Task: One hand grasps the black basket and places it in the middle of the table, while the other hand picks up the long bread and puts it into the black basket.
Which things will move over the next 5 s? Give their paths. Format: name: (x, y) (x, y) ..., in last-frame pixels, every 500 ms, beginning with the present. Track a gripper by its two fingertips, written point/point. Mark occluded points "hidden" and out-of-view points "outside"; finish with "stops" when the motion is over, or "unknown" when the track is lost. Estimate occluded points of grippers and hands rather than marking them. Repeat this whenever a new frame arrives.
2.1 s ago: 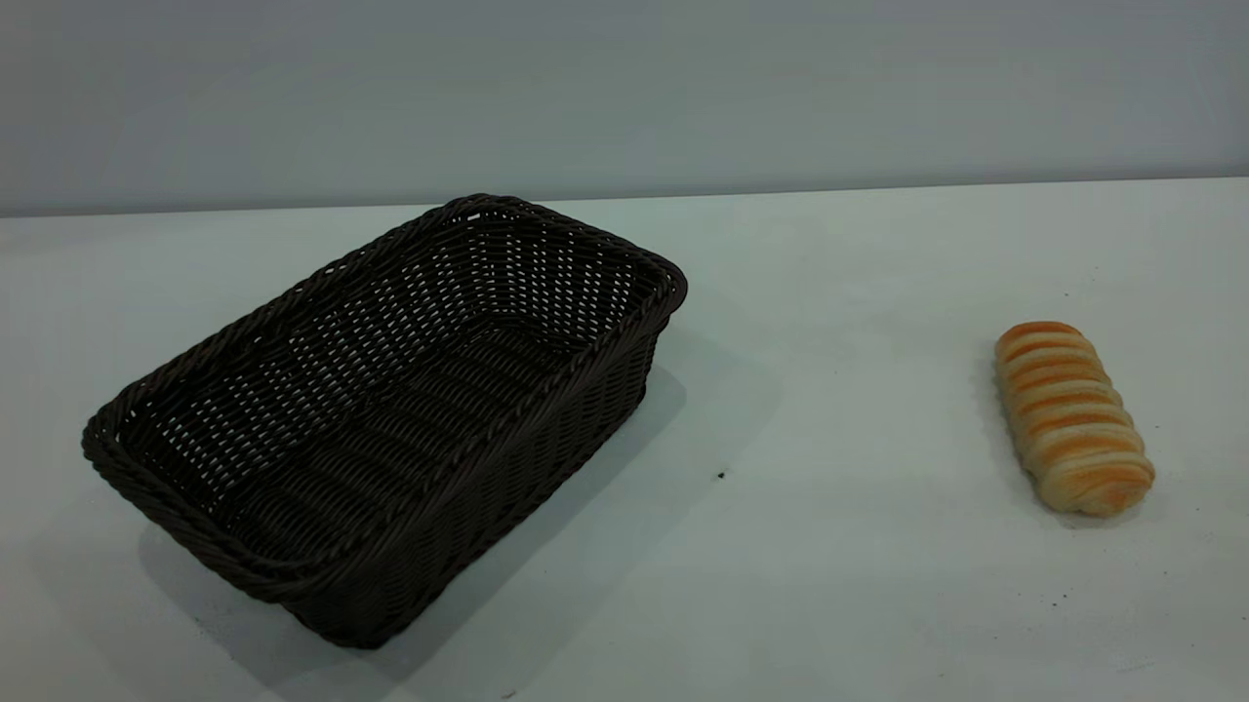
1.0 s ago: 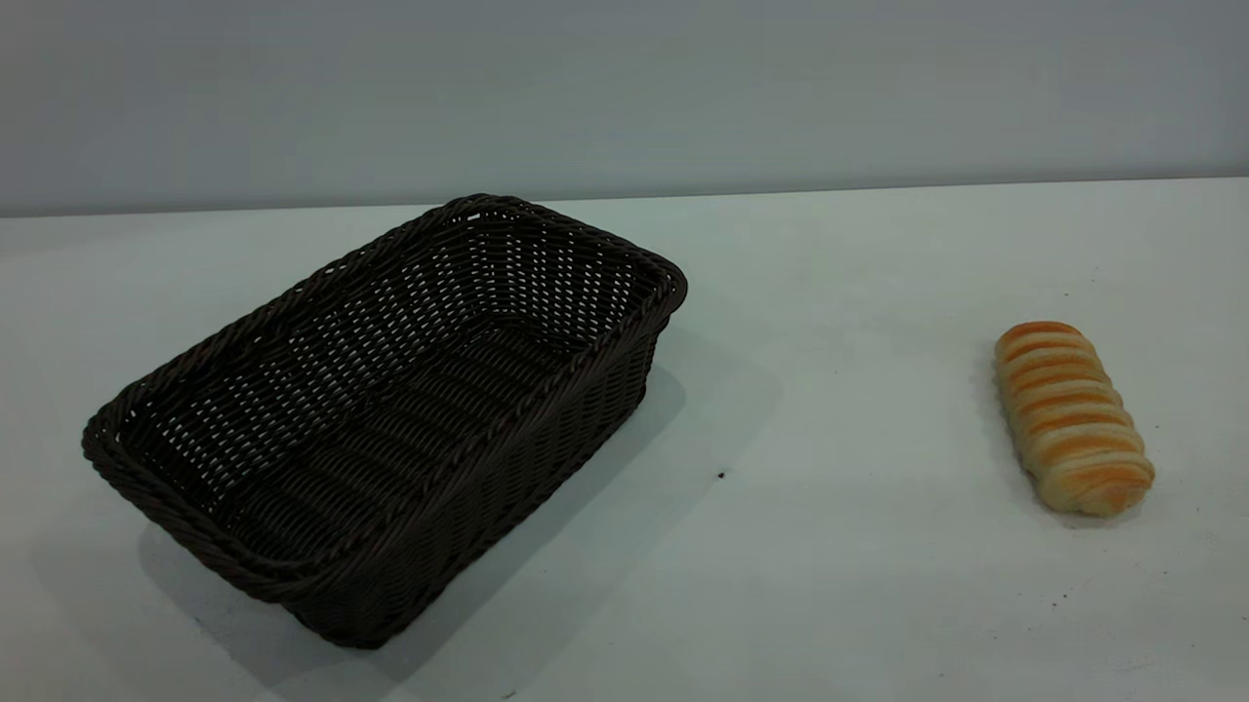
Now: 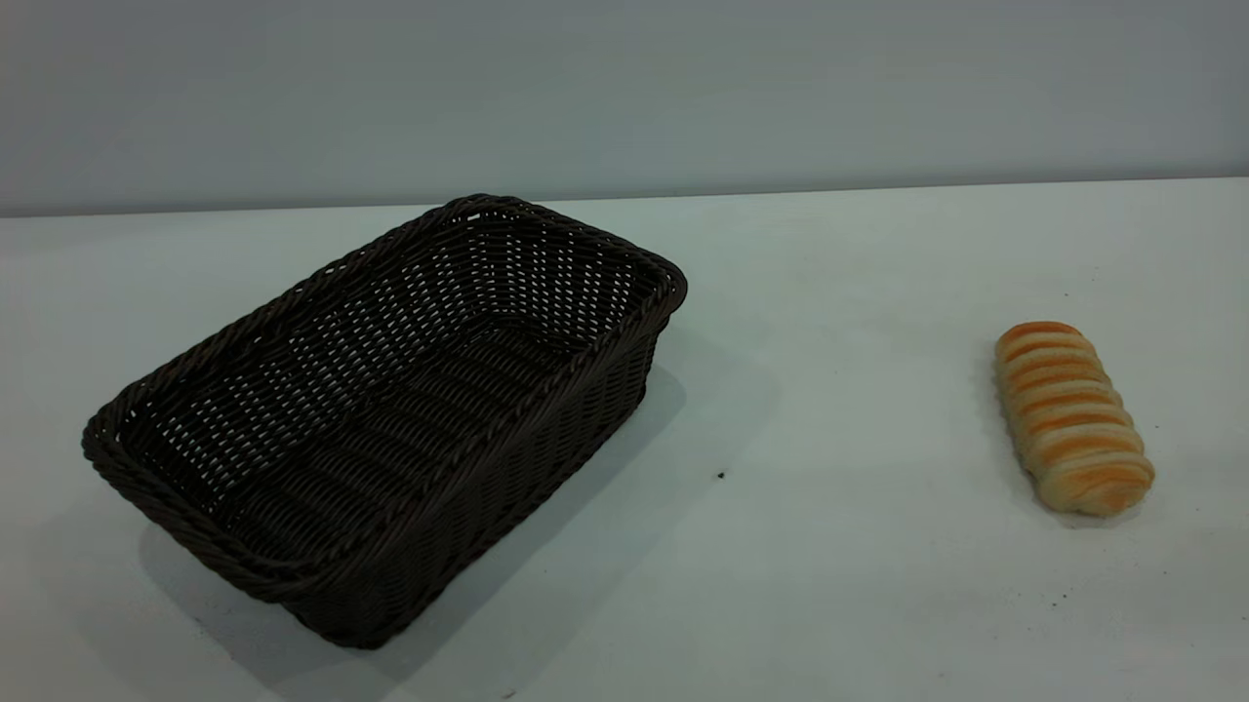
black wicker basket: (388, 413) (388, 413) (388, 413) (388, 413) (402, 408) (417, 402) (431, 393) (443, 366) (454, 338) (482, 351) (512, 369)
robot's left gripper: outside outside outside/(35, 388) (64, 470)/(141, 410) (134, 559)/(198, 502) (225, 530)/(270, 484) (259, 549)/(277, 530) (306, 412)/(325, 401) (244, 343)/(265, 338) (312, 386)/(332, 382) (289, 382)/(356, 370)

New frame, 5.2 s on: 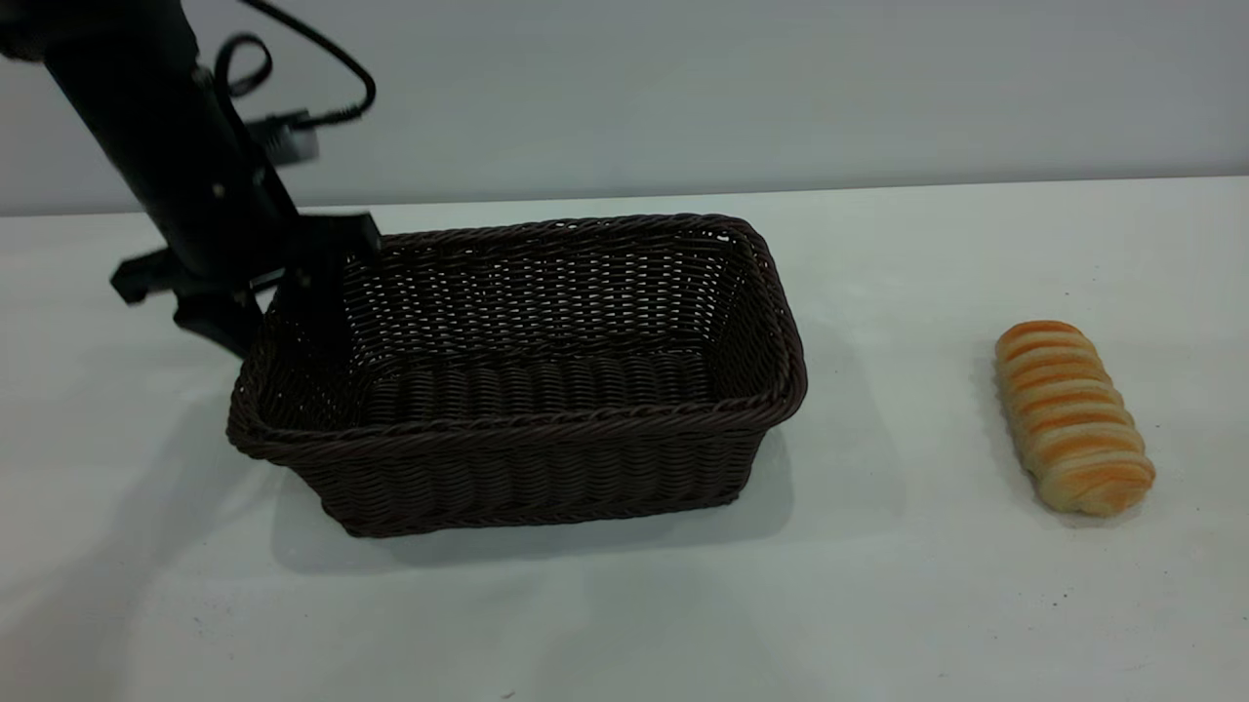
long striped bread: (1073, 417) (1073, 417) (1073, 417) (1073, 417) (1073, 417) (1024, 391) (775, 258) (645, 304) (619, 380) stops
robot's left gripper: (286, 366)/(354, 354) (206, 179)/(282, 173) outside outside outside outside outside outside outside outside outside
robot's right gripper: outside outside outside (1147, 257)/(1200, 261) (1067, 385)/(1115, 387) (1077, 407)/(1083, 407) (835, 166)/(839, 165) (603, 210)/(631, 205) (740, 221)/(794, 213) outside outside

